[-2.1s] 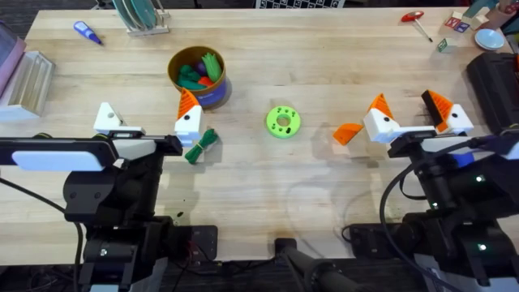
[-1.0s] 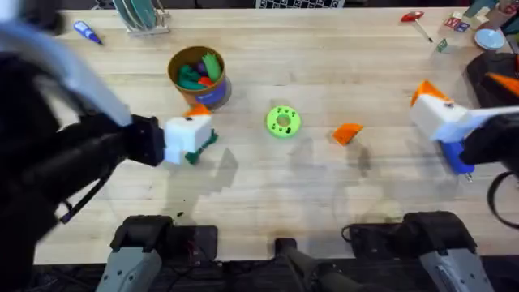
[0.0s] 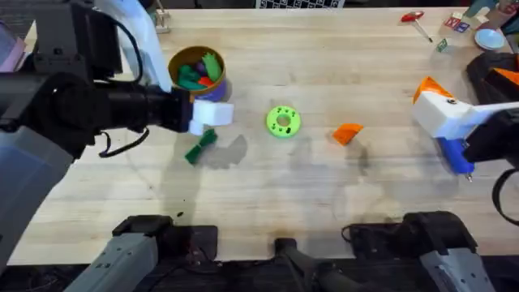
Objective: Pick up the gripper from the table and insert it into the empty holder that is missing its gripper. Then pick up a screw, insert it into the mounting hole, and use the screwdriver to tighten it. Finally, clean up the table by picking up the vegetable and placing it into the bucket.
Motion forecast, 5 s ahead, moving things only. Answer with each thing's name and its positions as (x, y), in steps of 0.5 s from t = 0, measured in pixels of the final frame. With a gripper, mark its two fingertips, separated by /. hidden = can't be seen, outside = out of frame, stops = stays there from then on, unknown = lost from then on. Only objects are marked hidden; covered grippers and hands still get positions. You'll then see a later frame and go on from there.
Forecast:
left gripper: (166, 36)/(225, 114) (196, 22)/(259, 66) (205, 12)/(270, 54) (212, 27)/(290, 75) (191, 65)/(276, 106) (188, 92)/(267, 124) (199, 105)/(267, 134) (200, 105)/(268, 135) (200, 105)/(268, 135) (209, 108)/(274, 144) (226, 116)/(284, 166)
right gripper: (428, 76)/(491, 70) (428, 77)/(491, 70) (428, 78)/(491, 70) (428, 78)/(491, 71) (428, 78)/(491, 71) (428, 78)/(491, 71) (428, 78)/(491, 71) (428, 78)/(491, 71) (428, 78)/(491, 71) (422, 86)/(482, 79) (390, 105)/(434, 97)

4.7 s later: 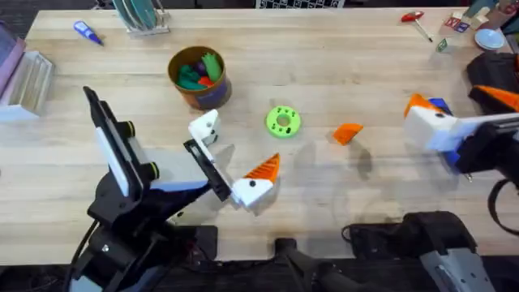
orange gripper finger: (347, 133) (347, 133) (347, 133) (347, 133) (347, 133) (347, 133) (347, 118) (348, 95) (326, 105) (287, 128) (260, 134)
left gripper: (216, 110)/(279, 152) (233, 119)/(287, 175) stops
right gripper: (416, 93)/(474, 88) (372, 113)/(408, 103) (352, 125)/(386, 110) (338, 137)/(369, 117) (341, 140)/(368, 120) (345, 136)/(359, 125) (348, 120)/(355, 113) (352, 96)/(356, 90) (333, 108)/(334, 102) (296, 130)/(295, 123) (271, 134)/(268, 126)

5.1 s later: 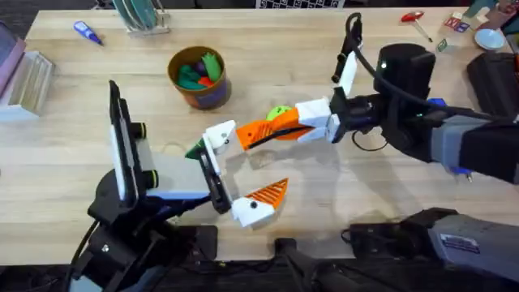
orange gripper finger: (256, 134) (250, 135) (242, 134) (234, 133) (233, 133) (233, 132) (235, 133) (237, 136) stops
left gripper: (234, 121)/(288, 178) (234, 121)/(288, 178) (232, 120)/(286, 174) (230, 118)/(285, 170) (229, 118)/(284, 169) (228, 117)/(284, 168) (236, 120)/(285, 170) (262, 132)/(287, 176) stops
right gripper: (268, 133)/(265, 126) (261, 134)/(259, 127) (251, 133)/(249, 126) (242, 133)/(240, 126) (240, 132)/(238, 125) (239, 132)/(237, 124) (237, 133)/(238, 128) (235, 132)/(248, 141) (242, 127)/(260, 136) (261, 127)/(278, 129) (281, 127)/(297, 121)

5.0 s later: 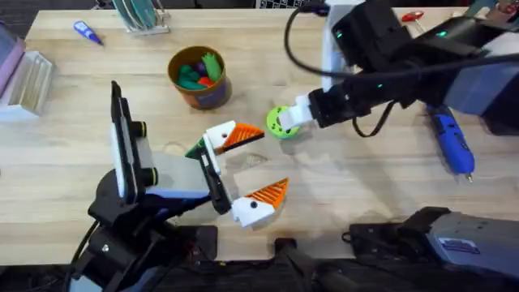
small black screw: (289, 130) hidden hidden hidden hidden hidden (243, 103) (227, 129) (225, 135) stops
right gripper: (281, 127)/(297, 121) (282, 127)/(294, 123) (284, 128)/(291, 125) (281, 122)/(285, 121) (271, 107)/(275, 106) (261, 91)/(265, 91) (242, 99)/(246, 98) (226, 125)/(230, 124) (223, 132)/(227, 131) stops

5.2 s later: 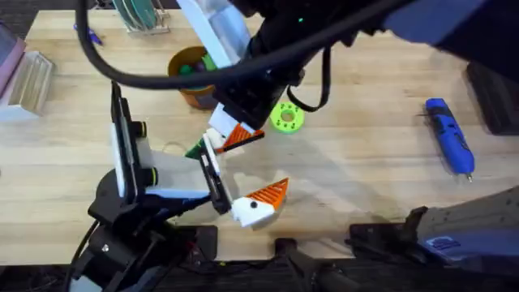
orange gripper finger: (238, 137) (238, 138) (238, 137) (238, 137) (238, 137) (241, 141) (252, 157) stops
small black screw: (225, 135) hidden hidden (225, 135) (225, 135) (226, 140) (234, 157) stops
left gripper: (264, 134)/(288, 178) (265, 135)/(289, 179) (264, 133)/(288, 177) (264, 134)/(288, 178) (264, 134)/(288, 178) (266, 138)/(285, 173) (275, 153)/(276, 155) stops
right gripper: (223, 135)/(227, 133) (223, 137)/(227, 135) (214, 148)/(231, 124) (237, 135)/(253, 109) (291, 111)/(313, 90) (308, 151)/(329, 128) (309, 148)/(328, 126) (326, 111)/(344, 96) (384, 85)/(417, 82) (420, 97)/(464, 95) (423, 117)/(463, 112)

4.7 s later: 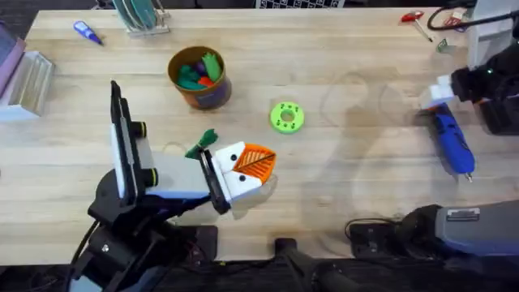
blue electric screwdriver: (450, 138) (450, 138) (449, 138) (447, 138) (448, 135) (464, 116) (470, 78) (426, 42) (335, 31) (257, 59) (238, 71)
right gripper: (422, 110)/(465, 105) (424, 121)/(461, 117) (425, 123)/(456, 120) (424, 123)/(450, 121) (428, 120)/(449, 118) (448, 98)/(468, 97) (463, 52)/(482, 54) (434, 6)/(451, 9) (343, 5)/(358, 1) (242, 31)/(263, 13) (216, 66)/(231, 50)

